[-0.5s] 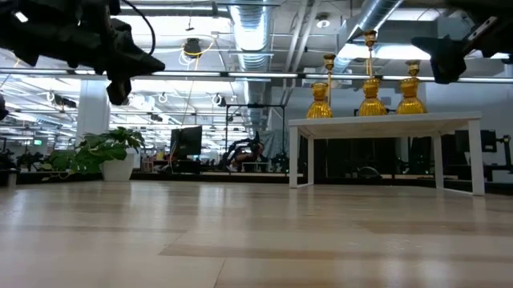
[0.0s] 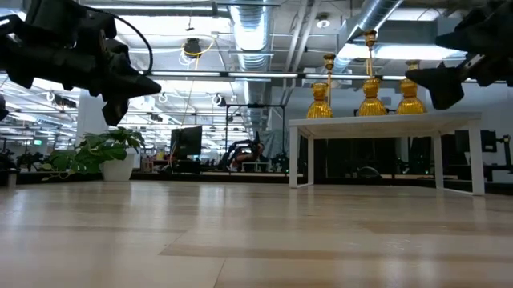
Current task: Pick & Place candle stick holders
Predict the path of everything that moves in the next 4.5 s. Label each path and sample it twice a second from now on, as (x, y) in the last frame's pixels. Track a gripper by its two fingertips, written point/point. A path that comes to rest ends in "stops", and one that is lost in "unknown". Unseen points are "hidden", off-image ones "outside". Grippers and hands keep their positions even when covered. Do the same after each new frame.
right gripper: (406, 74)/(439, 109) (406, 76)/(438, 108) (406, 77)/(437, 108) (412, 74)/(434, 105) (419, 68)/(432, 102) stops

